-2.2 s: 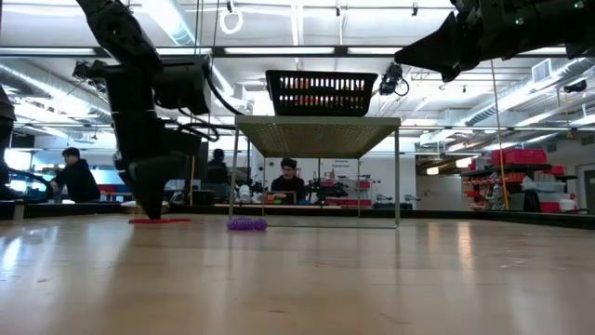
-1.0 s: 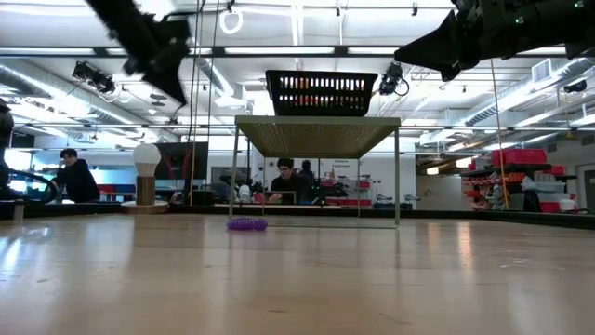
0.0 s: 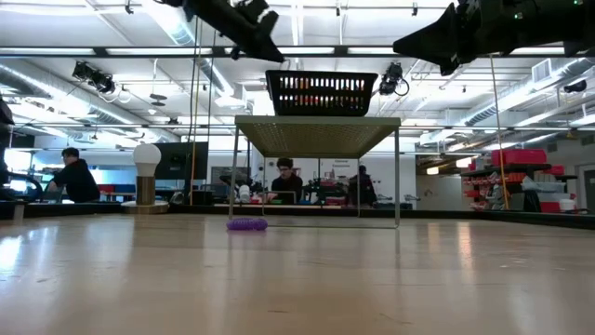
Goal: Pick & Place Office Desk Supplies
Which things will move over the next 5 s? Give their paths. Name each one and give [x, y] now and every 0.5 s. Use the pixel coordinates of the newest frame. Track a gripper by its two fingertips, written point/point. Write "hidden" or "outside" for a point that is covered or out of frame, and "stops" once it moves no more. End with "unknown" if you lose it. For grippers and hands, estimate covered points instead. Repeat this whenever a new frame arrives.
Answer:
red rubber band: [283, 63] [301, 45] [304, 86] hidden hidden hidden hidden hidden hidden hidden hidden
purple spiral band: [247, 224] [247, 224] [247, 224] [247, 224] [247, 224] [247, 224] [247, 224] [247, 224] [247, 224] [248, 224] [251, 206]
robot's left gripper: [280, 58]/[281, 58] [298, 42]/[299, 42] [311, 88]/[312, 87] [294, 85]/[299, 83] [259, 84]/[259, 84] [215, 127]/[215, 126] [204, 139]/[204, 139] [186, 182]/[184, 181] [241, 222]/[238, 226] [255, 213]/[253, 219] [238, 230]/[236, 232]
robot's right gripper: [395, 46]/[394, 47] [395, 46]/[394, 47] [395, 46]/[394, 47] [395, 44]/[394, 45] [394, 35]/[393, 36] [401, 62]/[401, 63] [403, 80]/[404, 81] [398, 81]/[398, 82] [402, 78]/[402, 79] stops

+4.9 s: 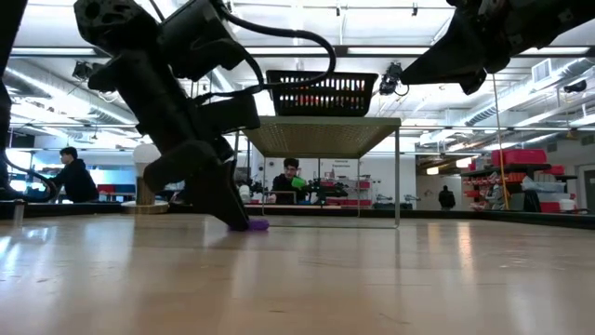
purple spiral band: [248, 224] [262, 132] [275, 39] [299, 80] [297, 100] stops
robot's left gripper: [241, 229]/[239, 233] [218, 165]/[218, 165] [270, 43]/[270, 42] [293, 78]/[294, 75] [281, 52]/[281, 47] [234, 47]/[233, 46] [204, 95]/[203, 94] stops
robot's right gripper: [403, 78]/[403, 79] [404, 78]/[404, 79] [404, 77]/[404, 78] [403, 76]/[403, 77] [403, 75]/[403, 76] [400, 84]/[400, 84] [436, 117]/[436, 117] outside outside outside outside

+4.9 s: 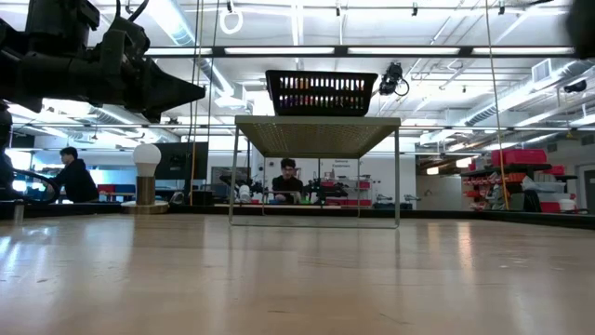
yellow and green crayon box: hidden hidden hidden hidden hidden [352, 177] [354, 177] [356, 177] [358, 178] [414, 234] [417, 236]
robot's right gripper: outside outside outside outside [464, 108]/[464, 108] [361, 133]/[361, 133] [355, 147]/[352, 140] [358, 162]/[348, 138] [376, 143]/[361, 116] [377, 73]/[364, 72] [514, 144]/[454, 127]

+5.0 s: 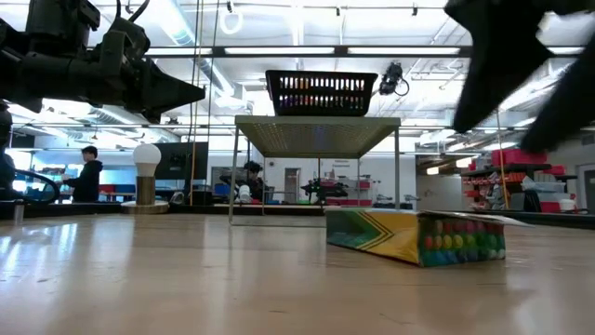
yellow and green crayon box: [417, 236] [410, 235] [384, 168] [352, 85] [321, 2] [323, 29] [325, 55] [324, 69] [322, 75] [322, 83] [322, 92]
robot's right gripper: [514, 144]/[454, 127] [479, 249]/[443, 211] [407, 154]/[405, 153] [297, 5]/[297, 5] outside [342, 10]/[342, 10] [332, 33]/[333, 33] [329, 48]/[330, 49] [327, 52]/[330, 55] [336, 58]/[342, 62] [325, 30]/[325, 31]

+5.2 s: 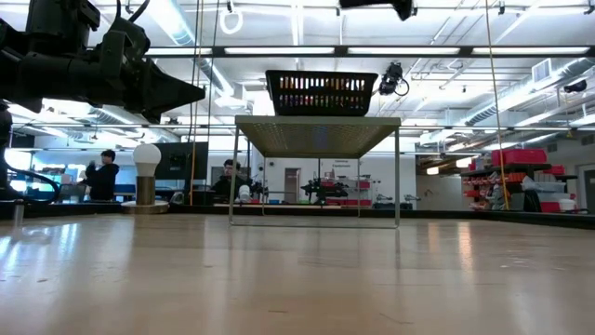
robot's left gripper: [204, 95]/[204, 94] [204, 95]/[204, 94] [203, 99]/[203, 98] [162, 49]/[161, 48] outside outside [197, 43]/[197, 42] [177, 63]/[176, 62] [168, 83]/[168, 82] [169, 90]/[169, 89] [169, 93]/[169, 93]
robot's right gripper: [340, 7]/[340, 8] [397, 12]/[397, 12] [438, 26]/[438, 26] [448, 20]/[448, 20] [417, 23]/[416, 23] [416, 37]/[416, 38] [429, 38]/[429, 38] [446, 41]/[446, 41] [454, 66]/[454, 66] [451, 111]/[451, 111] [450, 117]/[450, 118]

